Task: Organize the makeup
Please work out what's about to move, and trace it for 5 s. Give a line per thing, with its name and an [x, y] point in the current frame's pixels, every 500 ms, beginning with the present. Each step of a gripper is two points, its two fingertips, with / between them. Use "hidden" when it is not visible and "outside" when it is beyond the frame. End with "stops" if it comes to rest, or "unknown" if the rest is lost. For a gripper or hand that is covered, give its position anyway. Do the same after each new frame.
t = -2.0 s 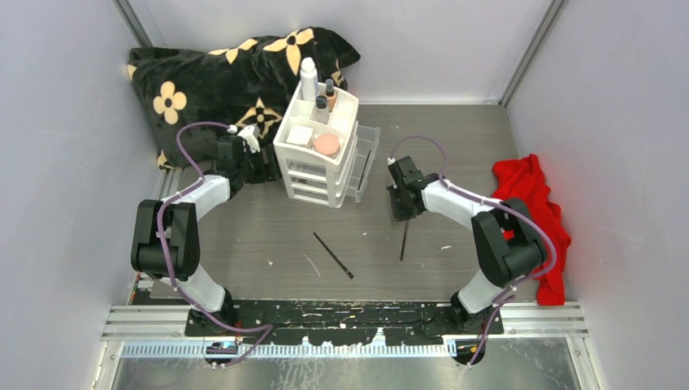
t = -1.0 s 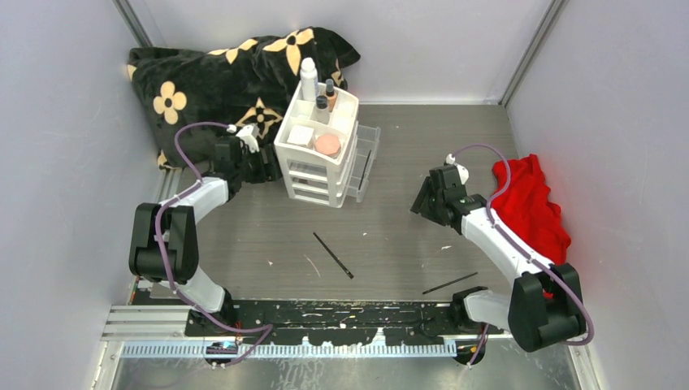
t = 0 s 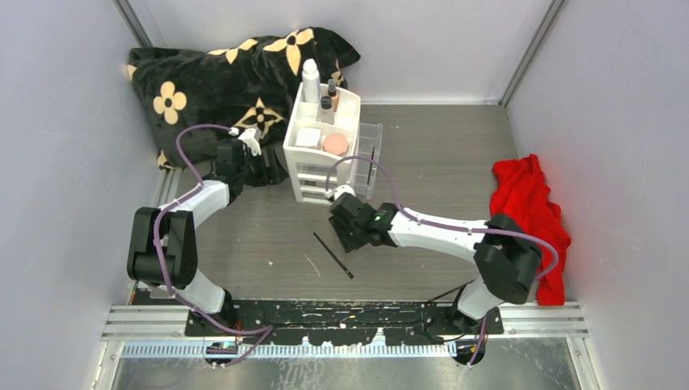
black makeup brush: [333, 255] [333, 255] [333, 255] [335, 254] [346, 242] [366, 219] stops
robot's right gripper: [345, 244]/[356, 237] [335, 266]/[344, 257] [343, 272]/[353, 264] [345, 271]/[345, 271] [352, 262]/[352, 262] [374, 240]/[375, 240] [375, 220]/[388, 211] [369, 231]/[376, 220] [369, 228]/[375, 217] [371, 225]/[379, 211] [368, 223]/[375, 208]

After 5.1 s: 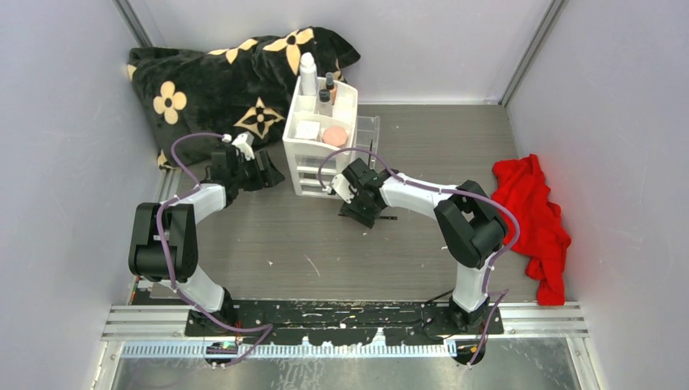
black makeup brush: [367, 217] [364, 226] [364, 227] [365, 231] [367, 222] [369, 210] [376, 160] [367, 139] [364, 140] [366, 150] [368, 154]
robot's right gripper: [367, 224]/[375, 209] [363, 233]/[368, 225] [364, 235]/[370, 226] [367, 232]/[368, 231] [369, 231]/[369, 231] [372, 214]/[372, 213] [379, 162]/[380, 162] [371, 141]/[372, 141] [360, 143]/[361, 143] [358, 147]/[371, 147] [381, 156]/[396, 156]

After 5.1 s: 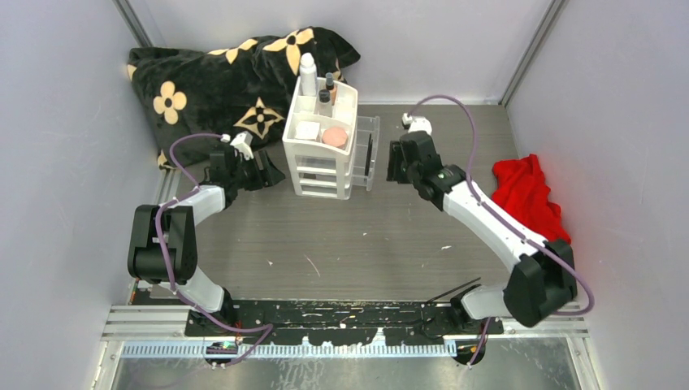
thin black makeup pencil: [453, 290] [453, 290] [453, 290] [453, 290] [453, 290] [453, 290] [453, 290] [453, 290] [454, 289] [454, 285] [441, 269]
robot's left gripper: [266, 179]/[283, 175] [268, 184]/[286, 183] [308, 216]/[323, 226] [382, 258]/[389, 279] [414, 254]/[424, 274] [433, 279]/[441, 301] [436, 281]/[442, 302] [438, 280]/[444, 301] [438, 279]/[442, 294] [439, 284]/[440, 288] [424, 268]/[424, 268]
robot's right gripper: [390, 169]/[405, 169] [402, 202]/[416, 202] [402, 191]/[417, 192] [397, 180]/[412, 181] [400, 168]/[415, 170] [406, 159]/[422, 162] [409, 159]/[425, 161] [411, 158]/[427, 160] [414, 156]/[430, 159] stops

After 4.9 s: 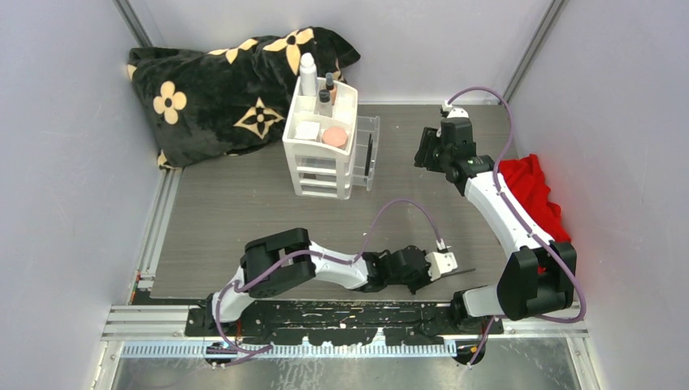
thin black makeup pencil: [447, 275] [422, 253] [404, 236] [405, 237] [406, 238] [411, 241] [406, 243] [395, 243] [385, 229] [373, 212] [362, 205]
robot's left gripper: [432, 277]/[432, 277] [405, 250]/[405, 250] [388, 239]/[395, 246] [380, 237]/[392, 253] [389, 240]/[396, 255] [395, 248]/[397, 252] [399, 247]/[399, 247] [380, 246]/[380, 247] [371, 238]/[371, 239] [364, 220]/[369, 229] [340, 208]/[347, 218]

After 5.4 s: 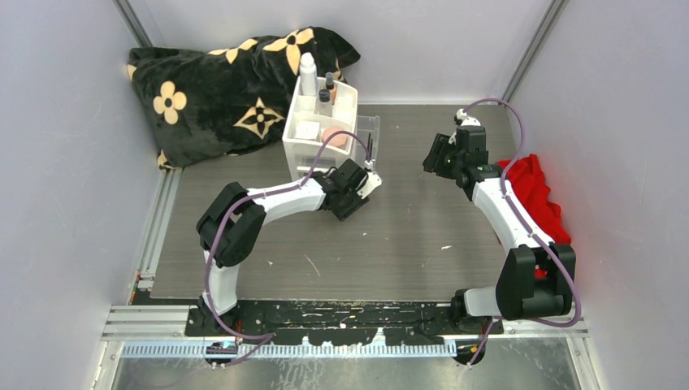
robot's left gripper: [338, 203]/[345, 213] [338, 203]/[344, 212] [337, 203]/[343, 211] [344, 204]/[347, 207] [348, 212]/[348, 213] [334, 220]/[337, 223] [331, 203]/[339, 212] [338, 202]/[344, 211] [336, 206]/[339, 211] [339, 208]/[340, 209] [340, 226]/[341, 226]

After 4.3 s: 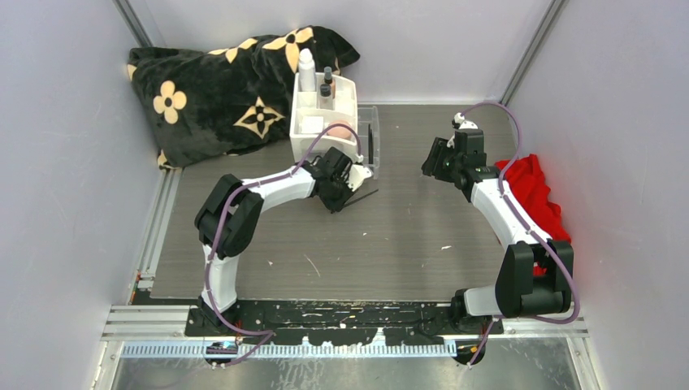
thin black makeup pencil: [355, 201] [356, 205] [357, 207] [358, 196] [362, 180] [363, 176] [360, 179] stops
robot's left gripper: [339, 208]/[339, 208] [340, 223]/[340, 223] [340, 217]/[340, 217] [344, 203]/[344, 203] [353, 170]/[353, 170] [358, 165]/[359, 165] [344, 175]/[346, 176] [322, 199]/[325, 201] [320, 205]/[325, 207] [310, 206]/[328, 214] [305, 207]/[325, 215]
robot's right gripper: [424, 167]/[439, 170] [424, 167]/[439, 171] [424, 166]/[439, 170] [424, 166]/[439, 170] [424, 166]/[439, 170] [421, 164]/[435, 168] [388, 193]/[402, 192] [377, 195]/[390, 191] [371, 203]/[383, 199] [364, 201]/[376, 197] [359, 194]/[371, 190]

